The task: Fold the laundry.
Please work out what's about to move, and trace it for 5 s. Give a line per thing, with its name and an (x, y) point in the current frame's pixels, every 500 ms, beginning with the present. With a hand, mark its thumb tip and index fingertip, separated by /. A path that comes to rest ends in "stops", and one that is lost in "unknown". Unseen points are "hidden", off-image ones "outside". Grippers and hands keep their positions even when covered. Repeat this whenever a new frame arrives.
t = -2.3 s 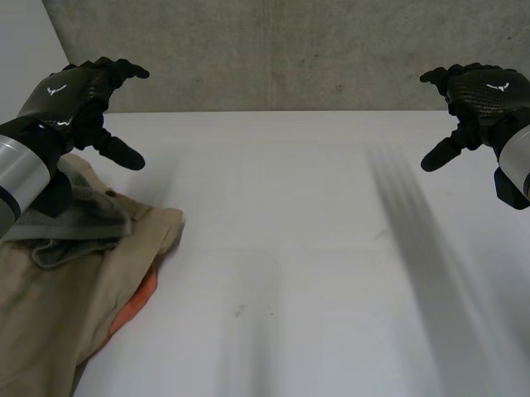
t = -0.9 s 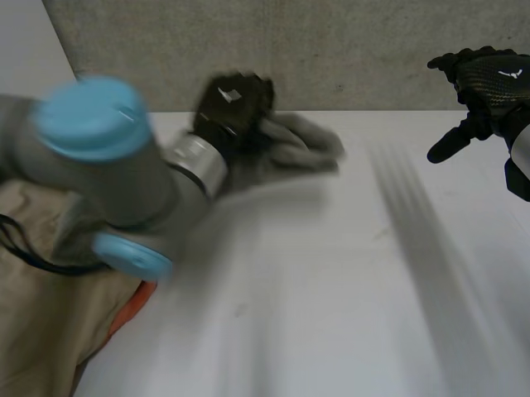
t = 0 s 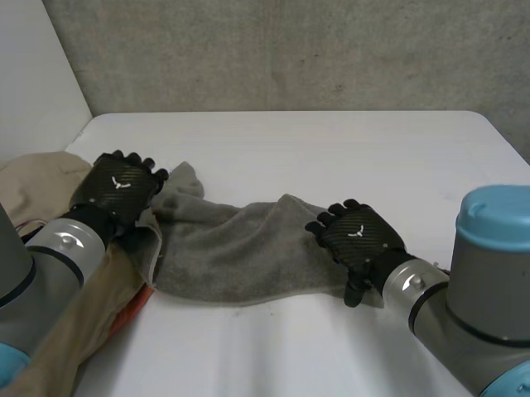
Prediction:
gray towel: (248, 246) (242, 233) (235, 220) (254, 181) (297, 176) (313, 62) (331, 158) (345, 237) (348, 216) stops
left robot hand: (132, 232)/(164, 176) (112, 199)/(138, 154) (92, 166)/(112, 133) (66, 120)/(81, 93) (117, 129)/(133, 106) (114, 43)/(129, 28) (139, 198)/(162, 175) (180, 274)/(204, 246) (208, 185)/(224, 160) (205, 183)/(220, 156) (202, 180)/(217, 153)
right robot hand: (351, 303)/(307, 227) (354, 293)/(324, 233) (357, 283)/(340, 239) (437, 197)/(422, 165) (496, 140)/(472, 106) (513, 50)/(500, 29) (517, 167)/(502, 152) (504, 242)/(488, 223) (487, 210)/(472, 178) (495, 240)/(474, 193) (502, 270)/(475, 208)

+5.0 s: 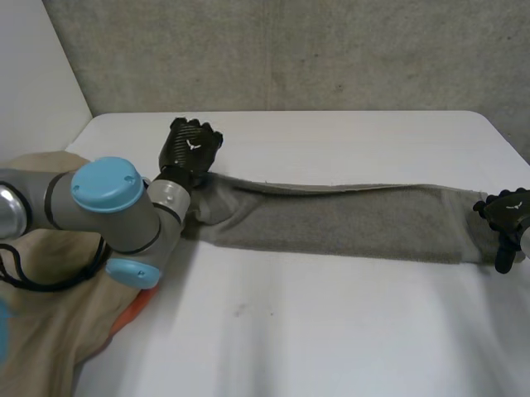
gray towel: (348, 220) (348, 218) (373, 218) (373, 215) (339, 215) (319, 221) (306, 215) (299, 225) (298, 226) (296, 227) (301, 222)
left robot hand: (202, 180)/(217, 153) (195, 160)/(217, 97) (189, 172)/(207, 99) (182, 180)/(197, 99) (185, 179)/(202, 95) (213, 183)/(234, 98) (207, 184)/(228, 97) (272, 195)/(291, 118) (276, 200)/(305, 123) (295, 217)/(344, 136) (296, 221)/(349, 140)
right robot hand: (502, 270)/(475, 208) (505, 270)/(478, 206) outside outside (354, 196)/(320, 152) (396, 255)/(375, 208) (310, 225)/(284, 187) (350, 208)/(340, 136) (358, 233)/(348, 166) (342, 269)/(333, 205) (332, 240)/(327, 207)

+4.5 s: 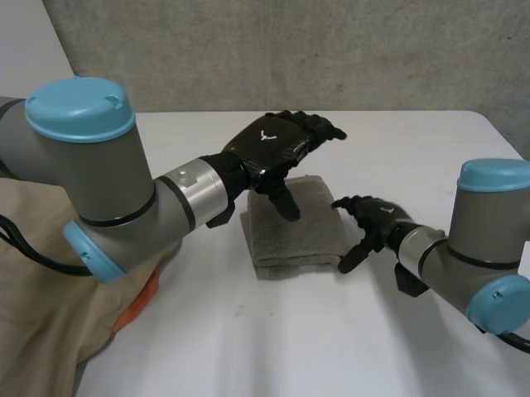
gray towel: (296, 227) (301, 222) (479, 165) (487, 168) (495, 171) (502, 174) stops
khaki shorts: (66, 271) (66, 271) (66, 271) (66, 271) (66, 271) (67, 268) (161, 182) (308, 225) (306, 224) (307, 216) (324, 203)
left robot hand: (295, 217)/(344, 136) (296, 221)/(349, 140) (299, 208)/(355, 122) (210, 225)/(259, 148) (120, 241)/(162, 174) (61, 231)/(91, 181) (234, 121)/(255, 87) (268, 184)/(299, 90) (275, 261)/(301, 196) (274, 281)/(297, 232) (241, 218)/(261, 173)
right robot hand: (342, 269)/(333, 205) (332, 240)/(327, 207) (513, 161)/(513, 139) (483, 196)/(468, 157) (453, 231)/(422, 175) (431, 257)/(388, 187) (451, 232)/(418, 156) (454, 223)/(422, 149) (442, 247)/(408, 191) (438, 236)/(408, 198) (436, 159)/(412, 130)

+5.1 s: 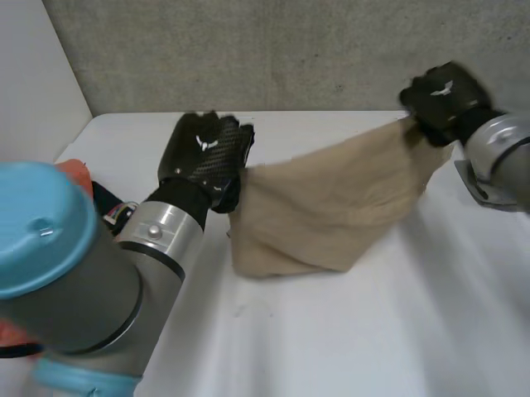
khaki shorts: (331, 203) (338, 232) (338, 232) (341, 230) (346, 197) (360, 121) (373, 115) (364, 145) (330, 144) (304, 160) (299, 182)
left robot hand: (228, 207)/(246, 164) (218, 222)/(232, 156) (243, 302)/(269, 246) (259, 280)/(276, 244) (218, 181)/(233, 152) outside (256, 195)/(263, 126) (275, 230)/(276, 172) (221, 174)/(223, 131) (188, 125)/(195, 91) (203, 166)/(214, 134)
right robot hand: (432, 141)/(408, 109) (405, 174)/(370, 109) (466, 247)/(422, 195) (443, 222)/(424, 198) (466, 139)/(448, 116) outside (424, 63)/(409, 33) (401, 59)/(384, 27) (424, 77)/(402, 43) (437, 115)/(412, 81) (416, 162)/(391, 130)

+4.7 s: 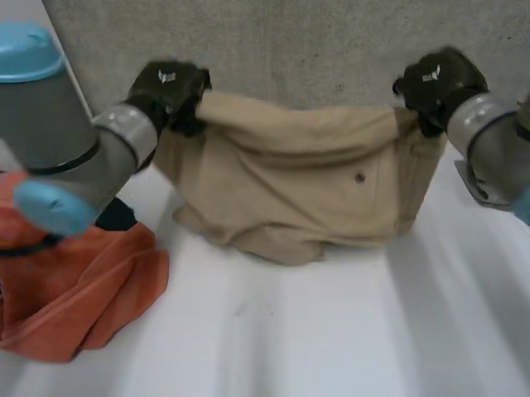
khaki shorts: (298, 174) (300, 188) (301, 202) (301, 237) (306, 281) (306, 281) (297, 273) stops
left robot hand: (197, 129)/(205, 98) (207, 195)/(220, 162) (214, 253)/(231, 218) (216, 275)/(240, 227) (222, 287)/(256, 227) (238, 227)/(263, 206) (190, 228)/(212, 195) (205, 302)/(230, 256) (238, 389)/(266, 344) (253, 393)/(279, 362) (261, 395)/(285, 380)
right robot hand: (428, 132)/(402, 99) (406, 186)/(381, 155) (392, 237)/(367, 205) (420, 274)/(389, 237) (457, 306)/(418, 268) (447, 317)/(410, 279) (447, 312)/(411, 274) (445, 299)/(411, 261) (448, 287)/(417, 247) stops

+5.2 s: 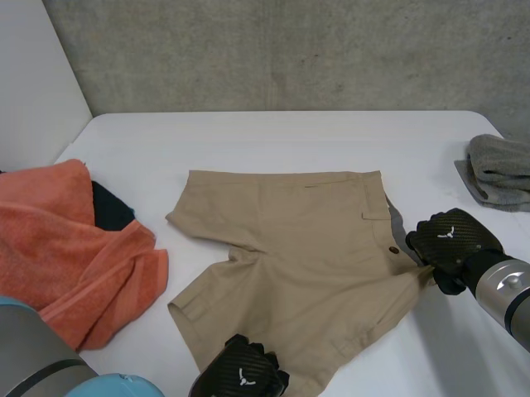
khaki shorts: (295, 271) (306, 261) (313, 245) (306, 216) (306, 218) (305, 226) (305, 234) (305, 236) (306, 238) (314, 215) (333, 160)
left robot hand: (261, 395)/(285, 383) (230, 301)/(251, 278) (206, 214)/(225, 176) (214, 176)/(230, 111) (218, 197)/(237, 127) (221, 183)/(240, 106) (225, 168)/(242, 85) (275, 219)/(292, 150) (273, 236)/(298, 169) (283, 193)/(325, 114) (287, 176)/(333, 88)
right robot hand: (447, 289)/(412, 246) (442, 250)/(411, 211) (427, 209)/(401, 171) (393, 189)/(372, 135) (406, 247)/(381, 198) (366, 229)/(329, 169) (326, 211)/(277, 141) (363, 222)/(334, 160) (368, 250)/(331, 191) (380, 225)/(345, 162) (382, 162)/(360, 112)

